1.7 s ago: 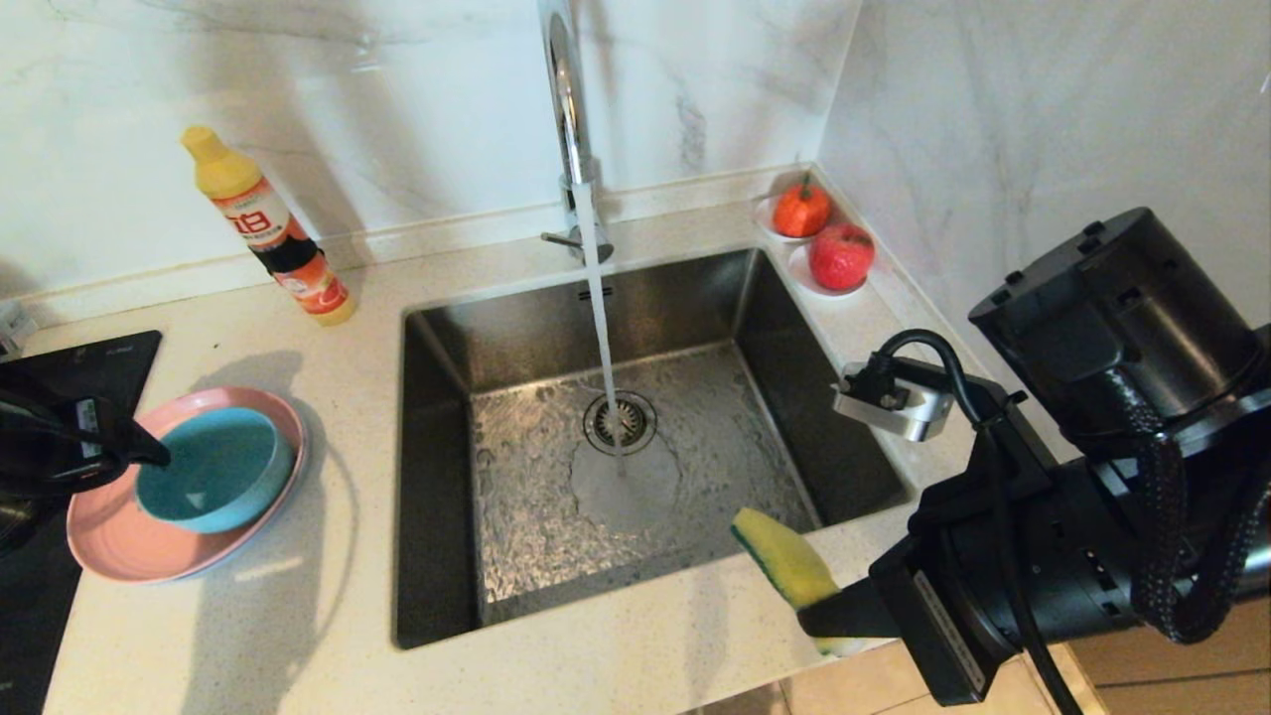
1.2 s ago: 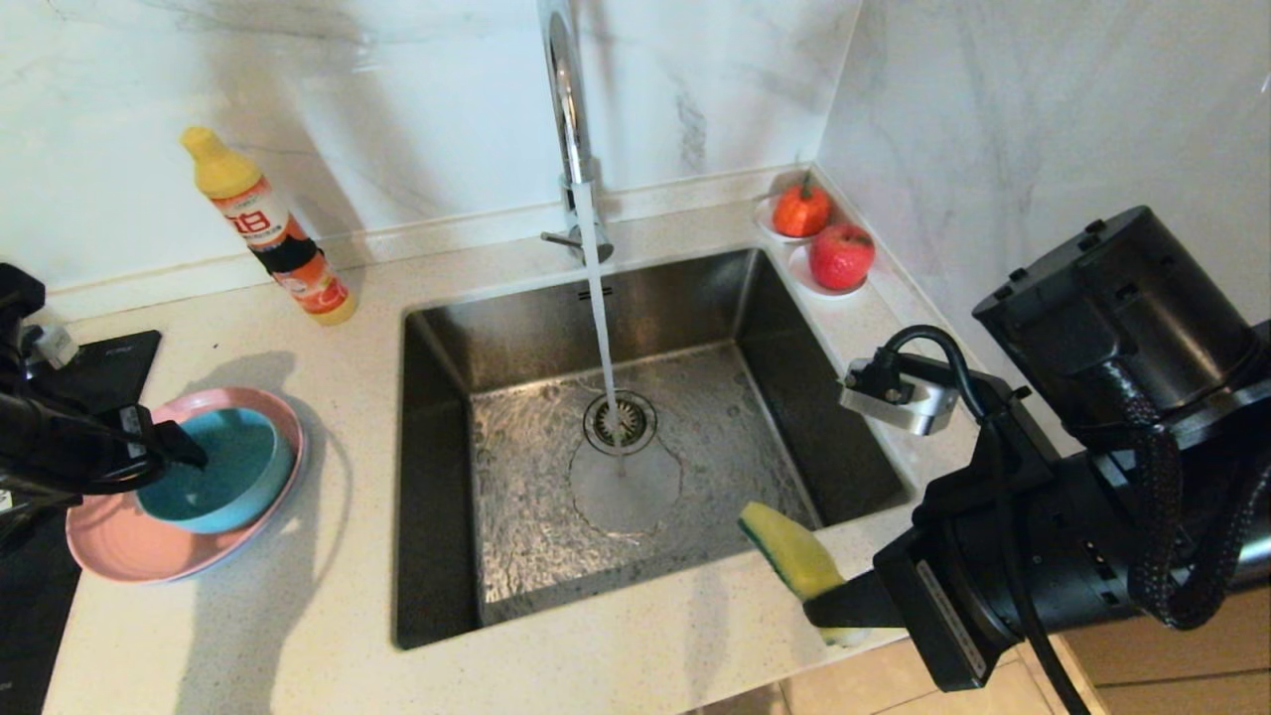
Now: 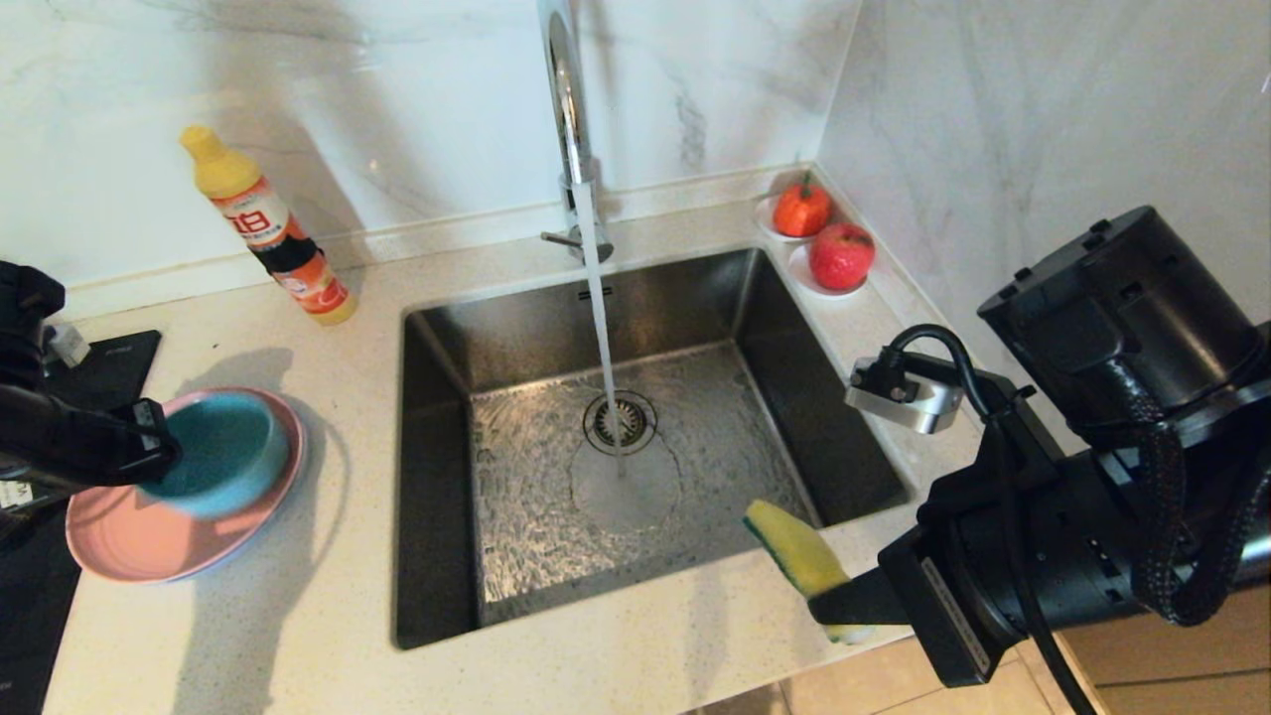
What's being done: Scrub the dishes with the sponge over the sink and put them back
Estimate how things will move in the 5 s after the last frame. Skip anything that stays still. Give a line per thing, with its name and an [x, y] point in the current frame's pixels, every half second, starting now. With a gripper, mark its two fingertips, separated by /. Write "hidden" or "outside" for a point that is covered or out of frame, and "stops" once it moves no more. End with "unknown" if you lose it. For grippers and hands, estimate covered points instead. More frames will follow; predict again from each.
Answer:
blue bowl: [210, 455] [205, 448] [151, 379] [207, 335] [332, 343] [460, 341] [546, 340] [571, 347] [596, 355] [595, 362] [591, 370]
yellow and green sponge: [808, 572] [813, 568] [816, 564] [821, 567] [826, 568] [836, 553] [838, 533] [842, 530] [854, 527] [860, 524] [865, 521]
robot's left gripper: [150, 472]/[162, 468] [150, 467]/[152, 466] [81, 394]/[83, 394] [125, 342]/[127, 342] [276, 353]/[277, 352] [410, 356]/[412, 355] [501, 349]/[502, 349] [526, 360]/[528, 359] [554, 367]/[555, 366] [545, 375]/[546, 374] [544, 379]/[545, 379]
robot's right gripper: [824, 606]/[827, 604] [830, 600]/[833, 599] [835, 599]/[837, 598] [840, 603]/[842, 601] [844, 604]/[846, 602] [853, 588]/[855, 587] [856, 567]/[858, 566] [857, 561]/[859, 561] [869, 560]/[872, 559] [874, 555]/[876, 554] [880, 550]/[882, 549]

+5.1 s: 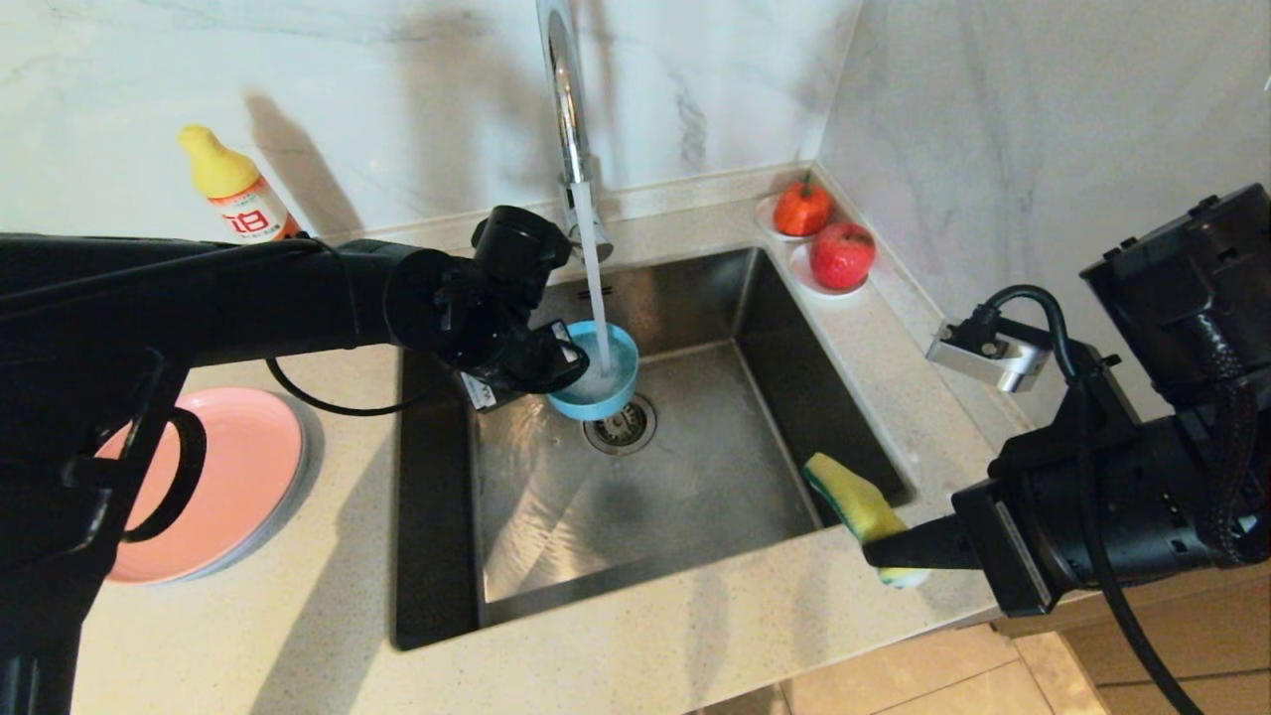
blue bowl: [590, 371] [582, 376] [525, 314] [487, 241] [468, 190] [444, 151] [411, 118] [384, 96] [400, 126] [459, 219] [535, 287]
yellow and green sponge: [866, 520] [873, 534] [882, 546] [892, 555] [894, 556] [889, 556] [883, 556] [882, 556] [884, 553] [918, 550] [962, 534]
robot's left gripper: [544, 380]/[545, 379] [538, 388]/[539, 387] [467, 321]/[468, 320] [426, 238]/[428, 238] [409, 184]/[411, 184] [396, 162]/[397, 162] [341, 122]/[342, 122] [314, 103]/[316, 103] [317, 100]/[318, 100] [405, 213]/[407, 213] [469, 261]/[471, 261]
robot's right gripper: [881, 551]/[882, 550] [886, 559]/[887, 558] [897, 580]/[899, 579] [909, 589]/[911, 588] [909, 588]/[911, 587] [904, 589]/[906, 588] [897, 586]/[899, 585] [897, 585]/[899, 584] [897, 585]/[899, 584] [937, 601]/[938, 599] [1027, 586]/[1026, 584]

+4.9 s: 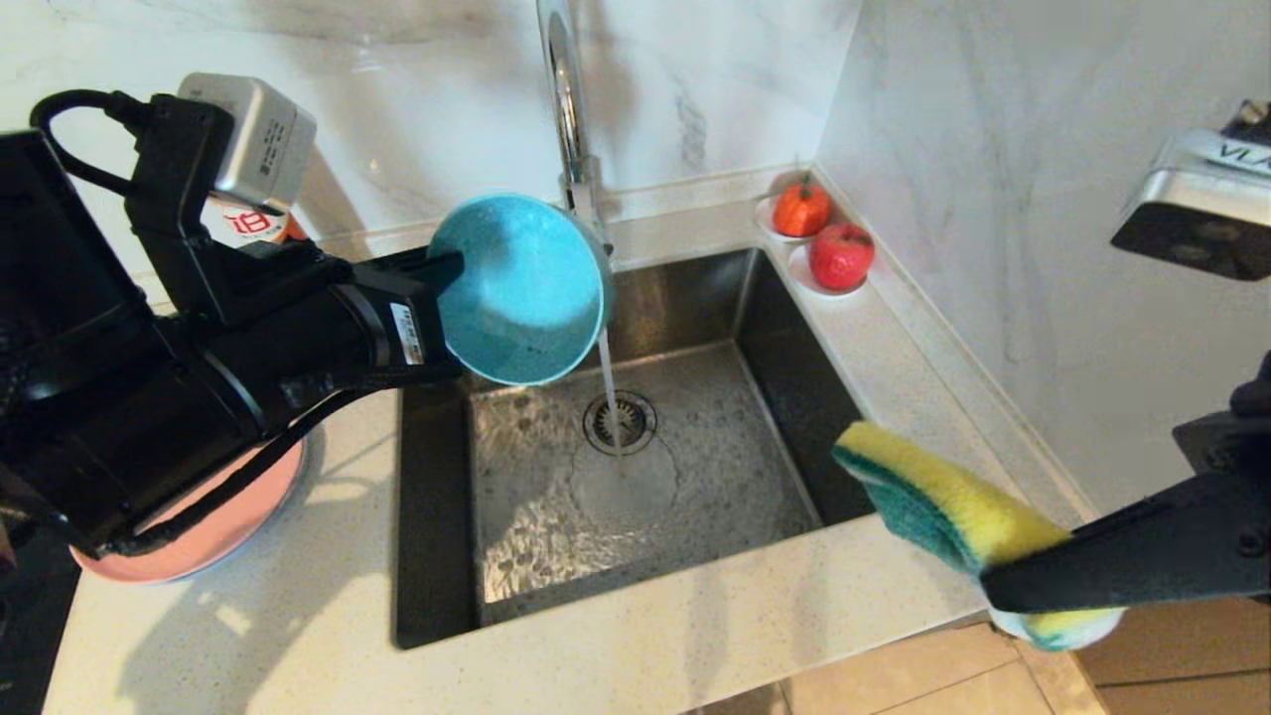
blue bowl: [518, 288] [580, 284] [626, 289] [672, 294] [679, 298] [674, 320] [701, 332] [700, 347] [687, 375] [692, 388] [698, 401]
yellow and green sponge: [971, 534] [936, 532] [839, 529] [738, 525] [717, 481] [713, 419] [709, 363] [727, 344] [737, 346] [730, 357] [723, 369]
robot's left gripper: [454, 256]/[456, 256] [518, 260]/[520, 261] [570, 251]/[572, 251] [606, 268]/[608, 268] [611, 270]/[612, 271] [601, 292]/[603, 292] [627, 298]/[629, 299] [623, 311]/[624, 311] [611, 339]/[613, 339] [630, 368]/[632, 368] [633, 358]/[635, 359]
robot's right gripper: [1006, 587]/[1005, 585] [988, 585]/[986, 583] [827, 576]/[828, 575] [741, 562]/[743, 562] [724, 509]/[726, 509] [721, 439]/[724, 440] [715, 380]/[717, 382] [737, 352]/[738, 354] [752, 337]/[754, 338] [730, 347]/[732, 348] [717, 377]/[719, 378]

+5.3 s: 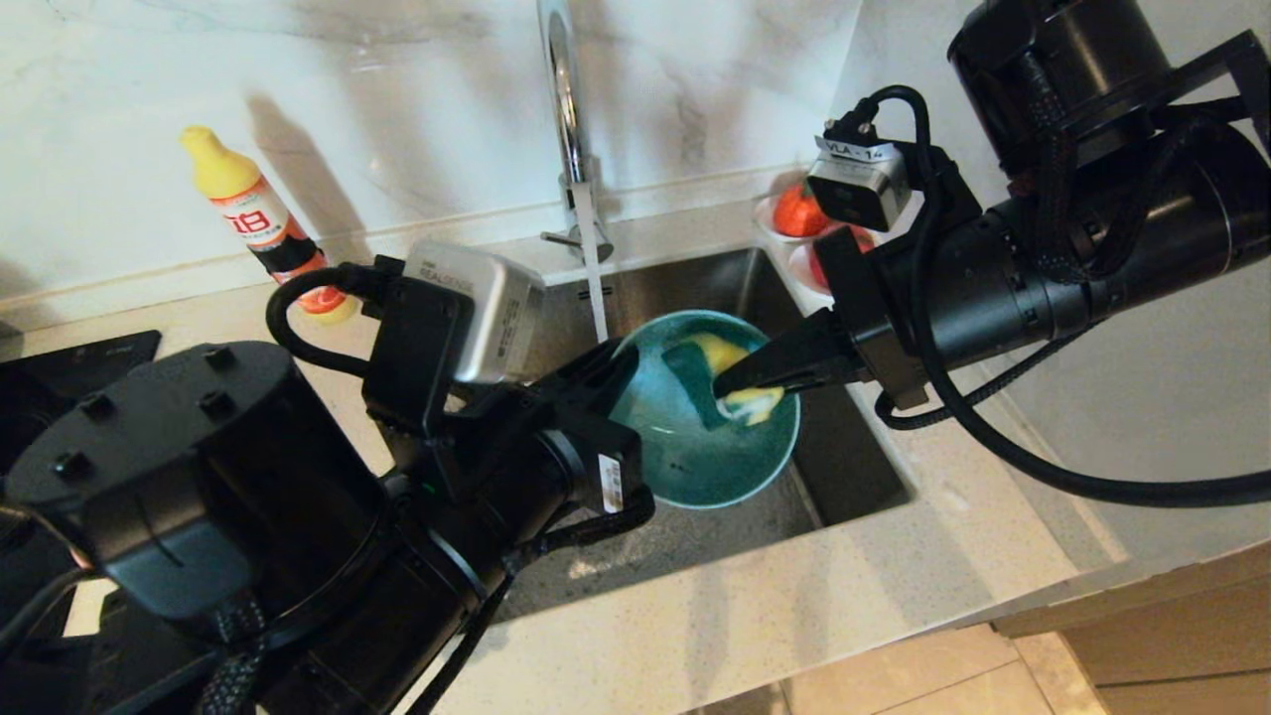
blue bowl: [701, 409] [679, 401] [645, 367] [652, 334] [661, 308] [655, 306] [650, 307] [654, 330] [657, 353] [660, 365] [653, 367]
yellow and green sponge: [719, 377] [739, 371] [741, 387] [701, 400] [665, 405] [674, 373] [682, 345] [686, 341] [691, 338] [700, 333] [722, 327]
robot's left gripper: [629, 351]/[630, 351] [617, 353]/[619, 353] [579, 323]/[581, 324] [581, 292]/[582, 292] [589, 267]/[591, 268] [588, 263]/[589, 263] [574, 255]/[576, 256] [585, 265]/[587, 266] [591, 288]/[593, 289] [592, 313]/[594, 314] [586, 313]/[588, 313]
robot's right gripper: [731, 383]/[733, 384] [754, 365]/[756, 367] [758, 410]/[760, 412] [714, 426]/[716, 428] [673, 445]/[675, 445] [657, 439]/[659, 440] [688, 352]/[690, 353] [679, 343]/[681, 345] [693, 332]/[695, 334] [718, 303]/[720, 304] [741, 288]/[742, 290]

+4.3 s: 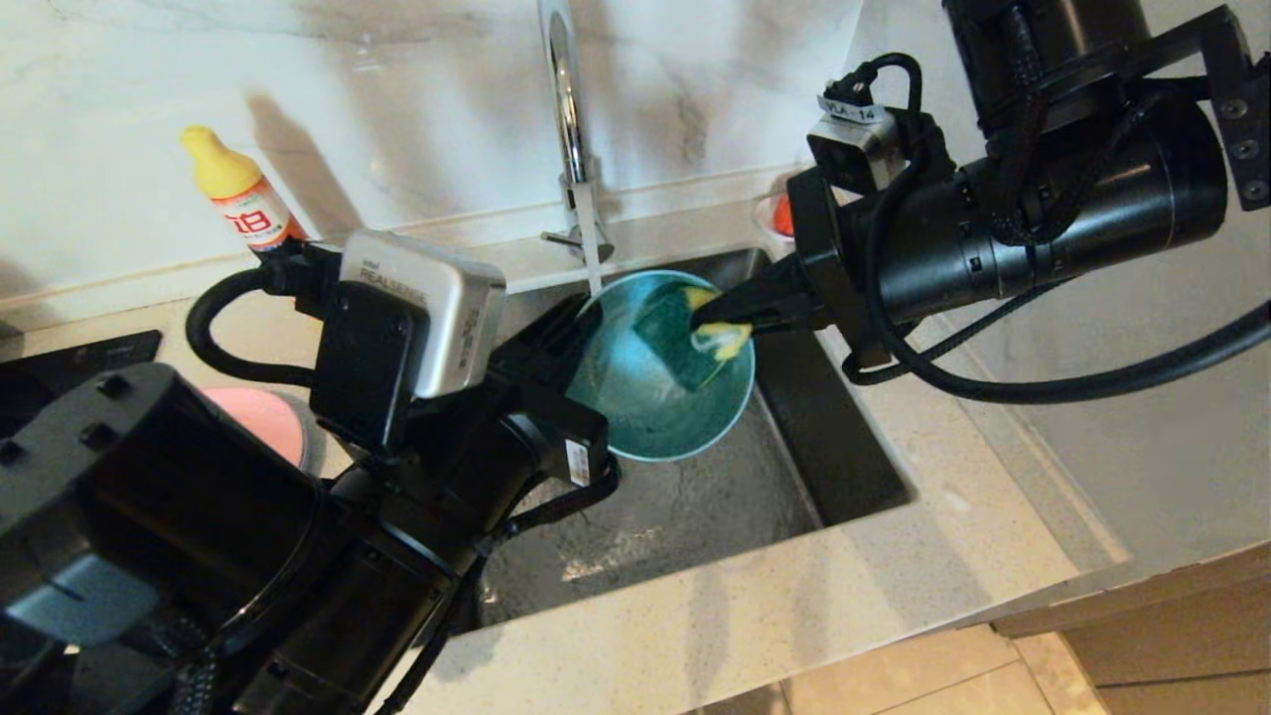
blue bowl: [659, 365] [661, 365] [637, 371] [608, 379] [581, 388] [575, 370] [567, 352] [579, 375] [588, 392] [594, 404] [576, 391]
yellow and green sponge: [693, 336] [708, 331] [744, 321] [785, 311] [823, 307] [837, 331] [847, 341] [853, 348] [858, 354] stops
robot's left gripper: [592, 307]/[594, 308] [592, 314]/[594, 314] [570, 311]/[572, 312] [543, 314]/[545, 315] [529, 360]/[531, 361] [526, 355]/[527, 355] [516, 335]/[518, 335] [529, 363]/[530, 363] [535, 375]/[536, 375] [545, 387]/[546, 387] [532, 382]/[533, 382]
robot's right gripper: [708, 316]/[710, 318] [732, 291]/[734, 293] [748, 290]/[750, 292] [785, 291]/[786, 293] [835, 310]/[837, 312] [853, 333]/[854, 335] [859, 346]/[861, 348] [866, 358]/[867, 359] [872, 361]/[873, 363] stops

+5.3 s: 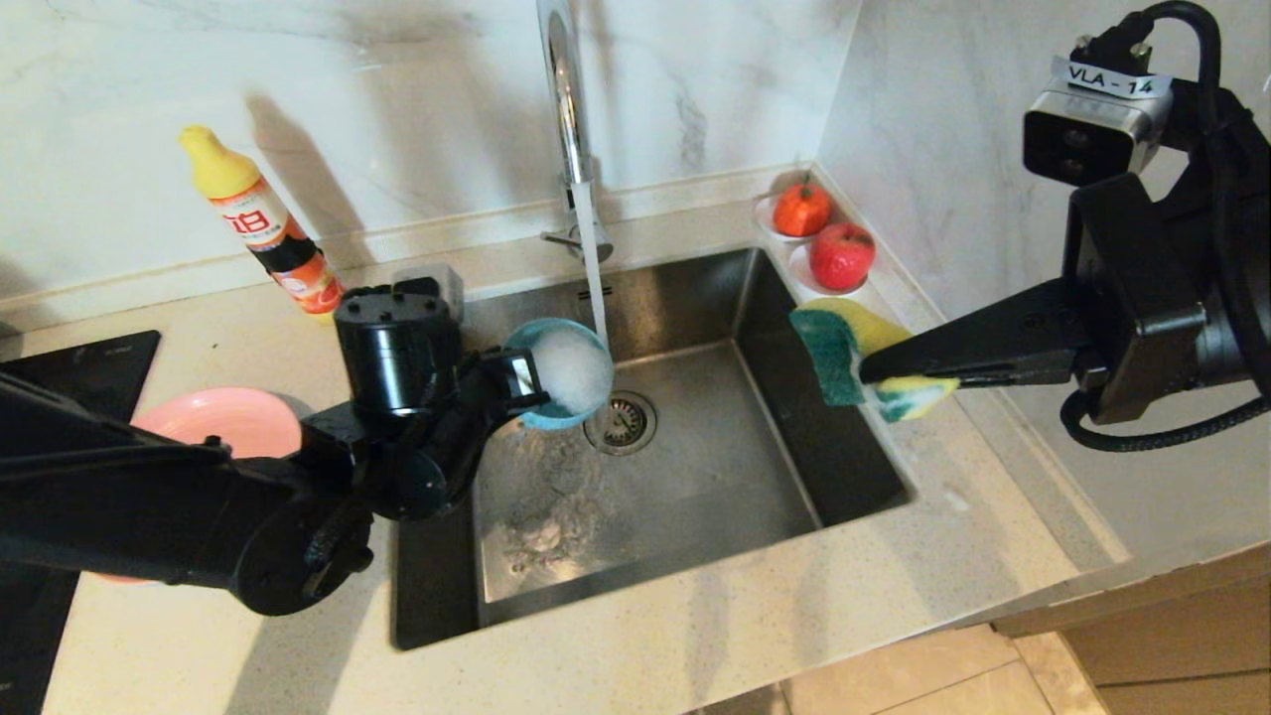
blue bowl: [556, 373] [501, 333] [469, 292] [449, 240] [440, 210] [431, 179] [430, 185] [436, 224] [438, 273] [408, 329] [306, 300]
yellow and green sponge: [868, 360] [872, 366] [870, 373] [855, 384] [843, 385] [830, 387] [826, 386] [828, 385] [835, 384] [855, 390] [876, 403]
robot's left gripper: [505, 353]/[506, 352] [441, 299]/[442, 299] [404, 261]/[406, 261] [372, 185]/[374, 186] [348, 128]/[350, 129] [340, 101]/[343, 102] [350, 107]/[353, 109] [362, 137]/[364, 139] [379, 227]/[381, 228] [348, 313]/[350, 313] [211, 291]/[212, 290]
robot's right gripper: [881, 366]/[882, 368] [884, 377]/[885, 378] [882, 380]/[883, 382] [866, 396]/[868, 397] [857, 401]/[858, 403] [842, 396]/[844, 398] [831, 393]/[832, 394] [831, 391]/[833, 392] [843, 391]/[845, 392] [863, 399]/[864, 400] [888, 412]/[890, 414]

